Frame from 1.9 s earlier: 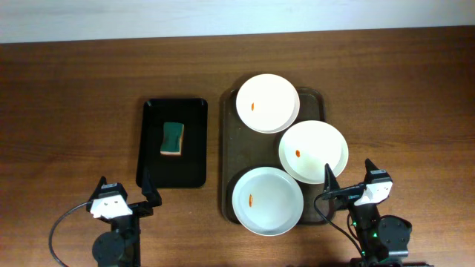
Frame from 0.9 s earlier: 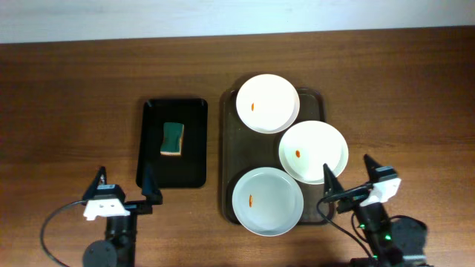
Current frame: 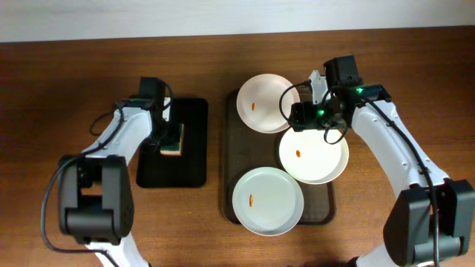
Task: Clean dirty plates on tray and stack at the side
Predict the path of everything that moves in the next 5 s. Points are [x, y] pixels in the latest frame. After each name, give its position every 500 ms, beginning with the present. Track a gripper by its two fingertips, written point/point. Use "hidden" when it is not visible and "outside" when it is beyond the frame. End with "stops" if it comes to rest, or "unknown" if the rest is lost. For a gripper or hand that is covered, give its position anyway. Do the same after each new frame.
pale pink plate: [268, 103] [268, 103] [268, 103] [268, 103] [268, 103] [268, 103] [268, 103] [268, 116] stops
cream plate: [313, 152] [313, 152] [313, 152] [313, 152] [313, 152] [313, 152] [313, 152] [326, 166] stops
green and orange sponge: [172, 139] [173, 139] [172, 142] [176, 145] [181, 147] [180, 148] [230, 88] [255, 96] [267, 111] [256, 108] [211, 127]
robot's left gripper: [164, 139]/[171, 138] [158, 141]/[180, 140] [162, 131]/[184, 131] [160, 136]/[187, 135] [172, 141]/[192, 141] [183, 144]/[183, 144] [222, 89]/[222, 89] [256, 92]/[256, 92] [264, 116]/[264, 116] [239, 97]/[239, 97] [187, 95]/[187, 95]
robot's right gripper: [289, 122]/[315, 120] [289, 127]/[317, 126] [289, 128]/[318, 127] [289, 129]/[318, 128] [288, 120]/[316, 119] [288, 121]/[316, 119] [287, 101]/[306, 99] [298, 114]/[298, 114] [297, 120]/[297, 120] stops

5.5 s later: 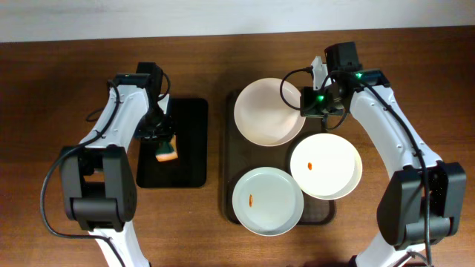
pale pink plate: [269, 112] [185, 126] [164, 119] [153, 107] [216, 99] [244, 117] [244, 117] [252, 117] [258, 116] stops
robot's left gripper: [167, 141]/[169, 141] [38, 141]/[83, 119] [35, 143]/[81, 120] [35, 143]/[81, 120] [34, 143]/[81, 120] [34, 143]/[81, 120] [34, 143]/[81, 120] [34, 143]/[81, 120] [123, 141]/[163, 136] [130, 133]/[169, 129] [130, 129]/[169, 125]
robot's right gripper: [302, 108]/[302, 108] [205, 120]/[206, 120] [184, 95]/[184, 95] [174, 83]/[174, 83] [230, 93]/[230, 93] [276, 108]/[289, 112] [274, 110]/[275, 110] [289, 103]/[290, 103] [308, 142]/[318, 143] [302, 173]/[309, 174] [356, 168]/[364, 172]

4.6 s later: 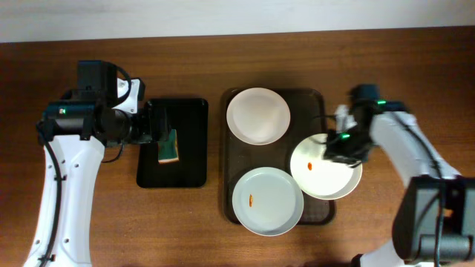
pale pink plate: [258, 116] [258, 116] [258, 116] [258, 116] [258, 116] [258, 116] [258, 114] [259, 116] [252, 100] [191, 113] [225, 100]
cream plate: [326, 166] [326, 166] [322, 158] [318, 150] stops
robot's right gripper: [318, 159]/[325, 161] [355, 166]/[363, 170] [356, 157]/[357, 158] [345, 158]/[354, 162] [299, 119]/[310, 118] [282, 112]/[291, 110] [289, 88]/[289, 88] [280, 112]/[294, 108] [290, 96]/[290, 96] [207, 99]/[208, 99] [219, 89]/[219, 89]

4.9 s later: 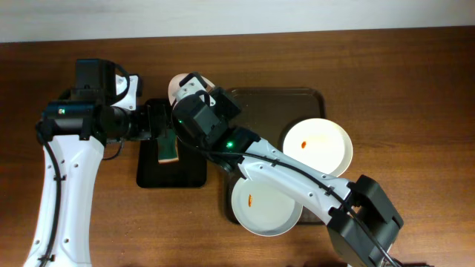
pale pink plate: [195, 102] [343, 95] [392, 131] [397, 141] stops
cream plate: [318, 150] [318, 150] [318, 150] [318, 150] [295, 133] [274, 129] stops
green and orange sponge: [168, 146] [168, 146] [168, 146] [168, 146] [168, 146] [168, 146] [171, 147] [173, 149] [174, 152] [173, 156] [175, 153]
robot's left gripper: [129, 128]/[168, 123] [130, 128]/[169, 124] [130, 128]/[169, 124] [129, 129]/[168, 125] [128, 129]/[168, 125] [129, 130]/[168, 126] [154, 151]/[168, 148] [164, 149]/[182, 148] [175, 149]/[175, 149] [170, 153]/[182, 153] [169, 151]/[184, 150]
robot's right gripper: [215, 90]/[216, 89] [368, 87]/[368, 87] [417, 150]/[426, 166] [338, 153]/[359, 159] [325, 139]/[326, 139] [299, 130]/[312, 134] [302, 133]/[315, 136] stops

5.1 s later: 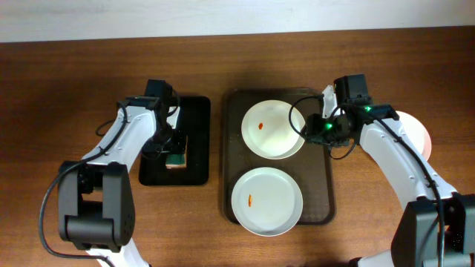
cream plate: [274, 129] [274, 129] [274, 129] [276, 135] [276, 135] [274, 137] [273, 140] [273, 140] [271, 137] [252, 118] [180, 125]
green and orange sponge: [176, 152] [175, 158] [178, 127] [232, 123] [270, 135] [265, 127] [248, 116] [175, 115] [173, 151] stops
robot's left gripper: [169, 152]/[184, 152] [177, 156]/[177, 156] [178, 126]/[178, 126] [239, 105]/[239, 105] [279, 138]/[279, 138] [254, 123]/[254, 123] [236, 108]/[236, 108] [164, 108]/[164, 108] [162, 150]/[178, 149] [112, 129]/[150, 120] [78, 138]/[119, 123]
robot's right gripper: [302, 134]/[315, 136] [302, 133]/[315, 135] [303, 136]/[312, 137] [306, 137]/[306, 137] [306, 137]/[306, 137] [304, 141]/[304, 141] [304, 144]/[304, 145] [304, 144]/[304, 144] [305, 143]/[305, 143] [306, 123]/[306, 123] [213, 109]/[213, 109]

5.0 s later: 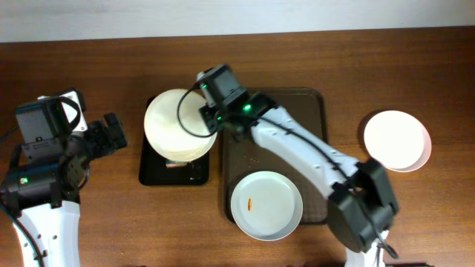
cream plate: [180, 125] [172, 118] [160, 107] [190, 111] [356, 90] [395, 140] stops
light blue plate: [266, 205] [266, 205] [266, 205] [266, 205] [266, 205] [266, 205] [266, 205] [269, 189] [275, 153] stops
robot's left gripper: [78, 138]/[119, 123] [78, 138]/[119, 123] [78, 138]/[119, 123] [78, 138]/[119, 123] [78, 138]/[120, 123] [78, 138]/[120, 123] [78, 138]/[120, 123] [78, 138]/[120, 123] [78, 138]/[120, 124] [92, 137]/[131, 123] [176, 145]/[176, 145]
robot's right gripper: [213, 109]/[213, 109] [199, 100]/[199, 100] [190, 87]/[190, 87] [219, 92]/[219, 92] [389, 104]/[389, 104] [418, 161]/[422, 167] [334, 150]/[347, 155] [298, 199]/[299, 199] [302, 150]/[314, 148] [292, 145]/[309, 142] [291, 148]/[308, 145]

